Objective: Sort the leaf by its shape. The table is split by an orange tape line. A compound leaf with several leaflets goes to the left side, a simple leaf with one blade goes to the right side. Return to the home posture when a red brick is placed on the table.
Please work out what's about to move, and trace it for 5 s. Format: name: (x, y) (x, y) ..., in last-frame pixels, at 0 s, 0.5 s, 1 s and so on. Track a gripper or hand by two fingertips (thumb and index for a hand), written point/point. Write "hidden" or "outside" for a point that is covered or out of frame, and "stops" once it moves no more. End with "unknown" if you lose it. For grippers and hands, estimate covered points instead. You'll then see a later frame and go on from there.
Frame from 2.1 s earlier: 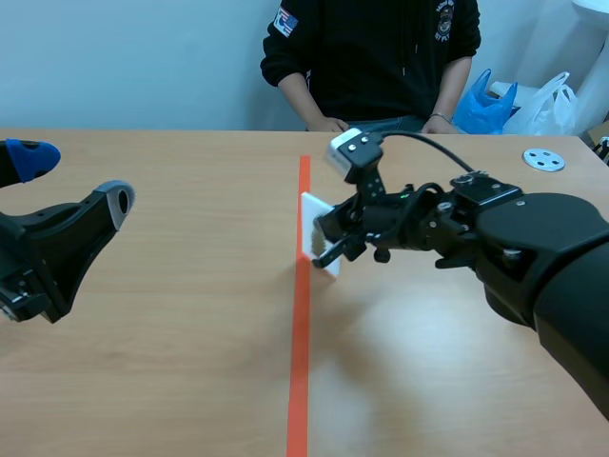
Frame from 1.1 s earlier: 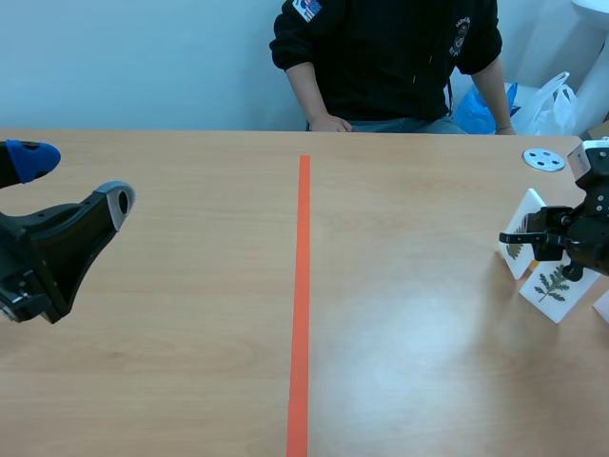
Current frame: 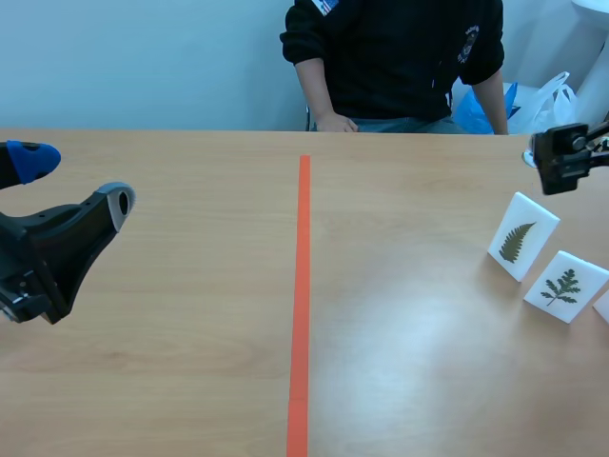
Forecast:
white card with ginkgo leaf: hidden hidden (493, 119) (417, 110) (406, 94) (327, 235) (295, 292) stops
hand on the left: (357, 126)/(352, 133) (365, 126)/(360, 134) (378, 125)/(375, 134) (402, 117)/(407, 129) (393, 98)/(403, 116) (324, 216)/(283, 235) (327, 210)/(266, 230) (340, 148)/(311, 161) (335, 131)/(327, 139) stops
hand on the right: outside outside (493, 109)/(498, 121) (426, 106)/(427, 122) (446, 115)/(453, 129) outside outside (455, 136)/(463, 144) (463, 122)/(471, 134) (509, 97)/(517, 107) (460, 114)/(466, 122)
robot's left gripper: (53, 157)/(117, 186) (53, 157)/(117, 186) (53, 157)/(117, 186) (53, 157)/(117, 186) (52, 154)/(115, 182) (52, 154)/(115, 182) (52, 153)/(115, 182) (55, 163)/(118, 195) (124, 232)/(166, 269) (178, 266)/(210, 304) (252, 277)/(286, 311)
robot's right gripper: (541, 134)/outside (593, 97)/outside (583, 84)/outside (584, 55)/outside (581, 117)/outside (528, 166)/outside (528, 167)/outside (528, 168)/outside stops

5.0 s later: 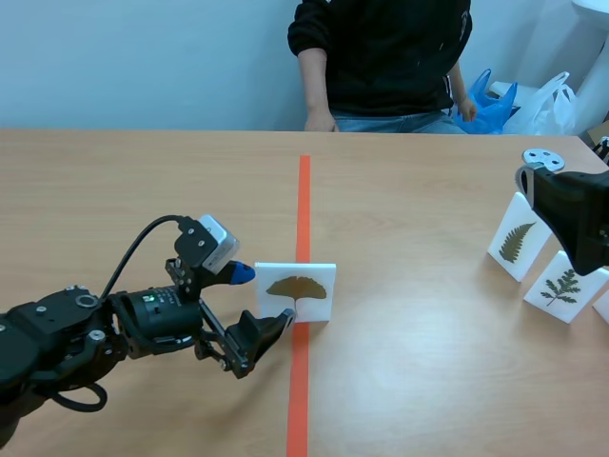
white card with ginkgo leaf: (295, 293) (295, 293) (290, 289) (285, 285) (227, 257) (156, 224) (85, 216) (65, 244) (58, 256) stops
hand on the left: (338, 131)/(329, 142) (353, 129)/(344, 136) (344, 129)/(335, 137) (334, 129)/(327, 137) (333, 129)/(326, 137) (334, 129)/(327, 137) (334, 129)/(327, 137) (333, 129)/(327, 137) (335, 129)/(329, 137) (339, 129)/(332, 137) (352, 123)/(347, 132)
hand on the right: (460, 114)/(466, 122) (455, 123)/(461, 130) outside outside outside outside outside outside outside outside (472, 136)/(481, 144)
robot's left gripper: (252, 277)/(286, 311) (276, 277)/(308, 304) (293, 284)/(299, 289) (291, 279)/(295, 282) (281, 274)/(281, 274) (196, 208)/(197, 208) (74, 199)/(75, 200) (51, 235)/(52, 235) (23, 231)/(80, 242) (37, 182)/(110, 207) (90, 161)/(169, 204)

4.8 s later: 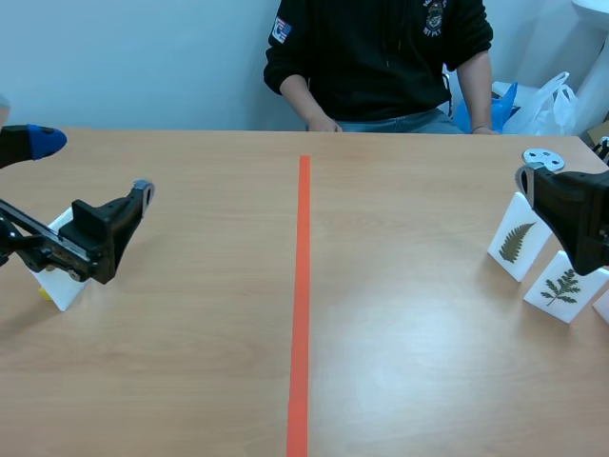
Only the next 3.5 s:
red and green brick flower: hidden hidden (397, 97) (316, 239) (300, 268) stops
hand on the left: (342, 129)/(334, 137) (367, 112)/(367, 124) (393, 95)/(400, 110) (349, 256)/(297, 266) (347, 284)/(253, 267) (357, 119)/(350, 126) (341, 122)/(338, 130) (341, 122)/(337, 131)
hand on the right: (473, 137)/(482, 145) (470, 134)/(478, 143) (466, 131)/(474, 141) outside outside outside (458, 133)/(466, 142) (438, 131)/(454, 136)
robot's left gripper: (60, 141)/(140, 182) (98, 203)/(176, 237) (100, 230)/(177, 257) (98, 221)/(176, 247) stops

